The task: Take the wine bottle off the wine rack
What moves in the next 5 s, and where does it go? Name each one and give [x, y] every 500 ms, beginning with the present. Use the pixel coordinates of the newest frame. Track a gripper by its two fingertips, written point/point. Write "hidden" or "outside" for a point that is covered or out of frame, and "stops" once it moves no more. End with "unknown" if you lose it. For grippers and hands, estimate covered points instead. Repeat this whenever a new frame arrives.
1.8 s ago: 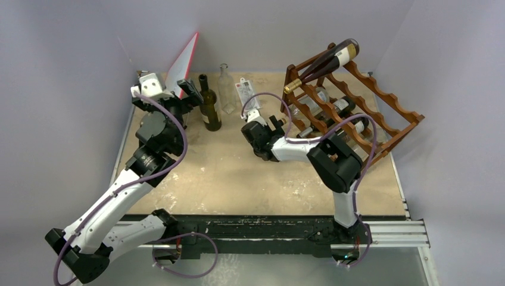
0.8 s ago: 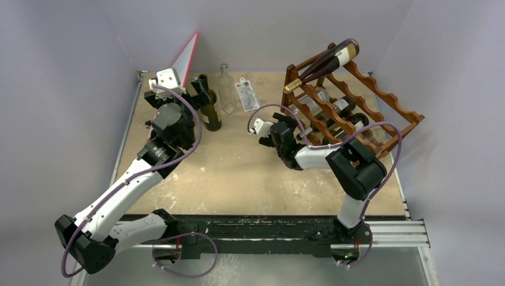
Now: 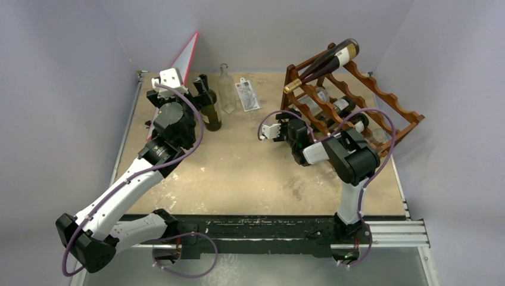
brown wine bottle with gold foil: [327, 63] [327, 63] [327, 64] [315, 70] [310, 71] [308, 71] [308, 70] [308, 70] [308, 70] [310, 69] [319, 65]
wooden wine rack: [346, 111] [346, 111] [346, 111] [338, 115] [334, 117] [332, 117] [331, 118] [331, 118] [331, 118] [333, 117] [340, 113]
dark olive wine bottle: [330, 115] [330, 115] [329, 115] [322, 119] [318, 121] [317, 121] [316, 122] [316, 122] [316, 122] [316, 121] [320, 120]
dark green wine bottle with white label: [346, 132] [346, 132] [345, 132] [338, 135] [334, 136] [333, 137] [331, 137] [331, 137] [331, 137] [333, 137] [337, 136]
clear bottle with cork stopper: [309, 104] [306, 106] [304, 108] [295, 116] [290, 117] [292, 115] [294, 113] [294, 113] [294, 113] [296, 112] [302, 108]
clear empty glass bottle: [365, 147] [365, 147] [364, 147] [357, 149] [353, 151] [351, 152] [350, 152] [350, 152] [350, 152] [352, 152] [357, 149]
robot's right gripper: [287, 123]/[289, 109] [286, 118]/[287, 112] [281, 120]/[282, 115] [268, 129]/[269, 123] [265, 130]/[265, 125] [266, 125]/[266, 120] [261, 136]/[264, 117] [256, 136]/[262, 114] [268, 133]/[270, 125] [282, 128]/[283, 123] [291, 121]/[293, 117]

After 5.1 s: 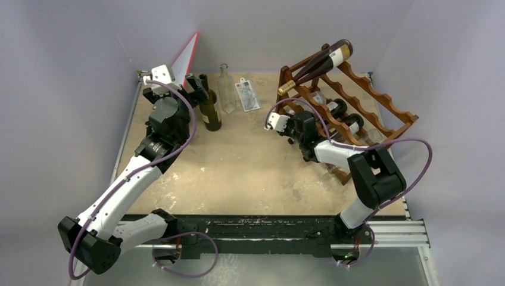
robot's left gripper: [170, 87]/[198, 78] [170, 87]/[198, 78] [171, 86]/[198, 78] [173, 86]/[201, 78] [181, 87]/[208, 81] stops
robot's right gripper: [291, 122]/[294, 116] [270, 132]/[276, 111] [292, 98]/[303, 74] [305, 79]/[318, 56] [324, 51]/[351, 53] [326, 52]/[342, 68] [318, 57]/[330, 74] [314, 59]/[324, 77] [313, 57]/[321, 75] [315, 57]/[319, 71] [315, 58]/[318, 71]

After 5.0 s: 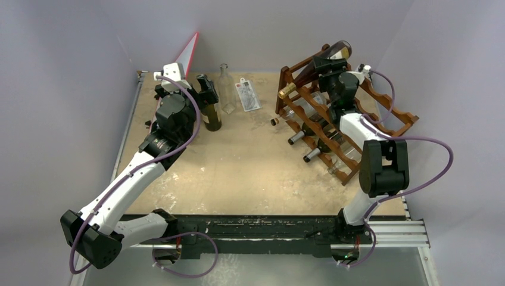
brown wine bottle with gold foil: [320, 66] [321, 66] [320, 66] [320, 67] [320, 67] [321, 68] [321, 69] [320, 69] [320, 69] [315, 69] [273, 73]
robot's left gripper: [185, 86]/[212, 80] [185, 87]/[212, 81] [186, 87]/[213, 81] [189, 86]/[216, 81] [193, 84]/[220, 81] [227, 74]/[249, 75] [275, 88]/[293, 91] [296, 93]/[311, 97] [296, 101]/[307, 104] [296, 105]/[301, 107] [259, 121]/[265, 121]
robot's right gripper: [315, 58]/[318, 72] [316, 58]/[319, 71] [315, 58]/[318, 72] [316, 57]/[319, 72] [316, 58]/[319, 72] [316, 59]/[319, 73] [319, 60]/[321, 74] [316, 61]/[318, 75] [316, 60]/[318, 74] [314, 62]/[316, 75] [265, 70]/[271, 80]

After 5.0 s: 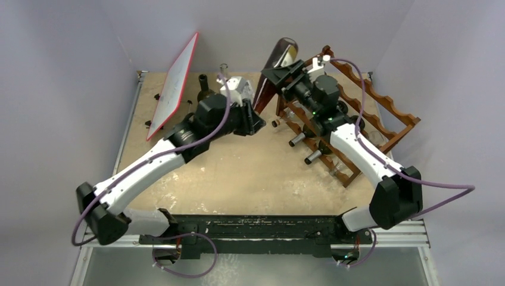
brown wine bottle with gold foil: [273, 73] [247, 103] [236, 128] [237, 142] [235, 146] [231, 144] [227, 143] [224, 142] [224, 143] [228, 140] [235, 129]
robot's left gripper: [259, 121]/[265, 122] [230, 149]/[236, 149] [227, 170]/[232, 169] [222, 170]/[228, 169] [220, 166]/[226, 165] [218, 160]/[224, 159] [214, 161]/[221, 160] [211, 161]/[218, 161] [209, 160]/[218, 159] [196, 136]/[217, 134] [173, 91]/[204, 86]
robot's right gripper: [264, 70]/[270, 81] [230, 99]/[239, 108] [228, 126]/[238, 136] [228, 141]/[242, 152] [241, 132]/[260, 132] [234, 146]/[245, 124] [224, 152]/[221, 132] [212, 162]/[209, 145] [208, 157]/[207, 143] [213, 147]/[215, 133] [224, 125]/[231, 115]

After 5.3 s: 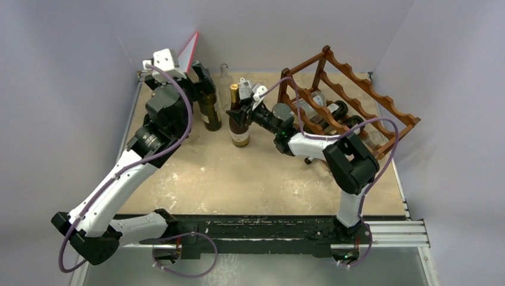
brown wine bottle with gold foil: [238, 121] [235, 109] stops
robot's left gripper: [176, 76]/[206, 68] [158, 84]/[186, 73] [156, 85]/[184, 74] [155, 84]/[183, 73] [154, 84]/[182, 73] [159, 84]/[187, 73] [162, 84]/[190, 74] [163, 84]/[192, 75] [164, 85]/[192, 75] stops
robot's right gripper: [227, 109]/[235, 101] [222, 96]/[230, 89] [221, 93]/[229, 86] [219, 92]/[235, 79] [234, 96]/[252, 79] [271, 130]/[283, 106] [289, 153]/[287, 137] [298, 148]/[295, 132] [299, 142]/[296, 129] [297, 135]/[296, 129] [296, 137]/[294, 131]

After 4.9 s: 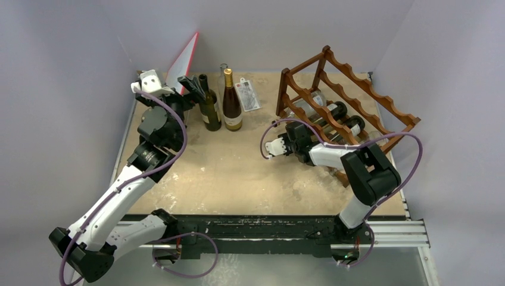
dark olive wine bottle: [322, 121] [318, 128] [307, 134] [291, 139] [282, 146] [270, 148] [246, 140] [220, 127] [219, 122] stops
robot's left gripper: [167, 84]/[195, 75] [169, 85]/[196, 76] [169, 85]/[196, 76] [168, 85]/[196, 76] [167, 85]/[195, 76] [163, 85]/[191, 75] [160, 86]/[188, 75] [152, 87]/[180, 74] [150, 87]/[178, 74] stops
robot's right gripper: [296, 137]/[295, 130] [291, 138]/[290, 132] [279, 142]/[278, 135] [262, 148]/[261, 142] [250, 155]/[250, 148] [241, 145]/[242, 138] [219, 126]/[222, 120] [204, 112]/[208, 106] [207, 103]/[212, 98] [208, 103]/[213, 98] [210, 100]/[224, 88]

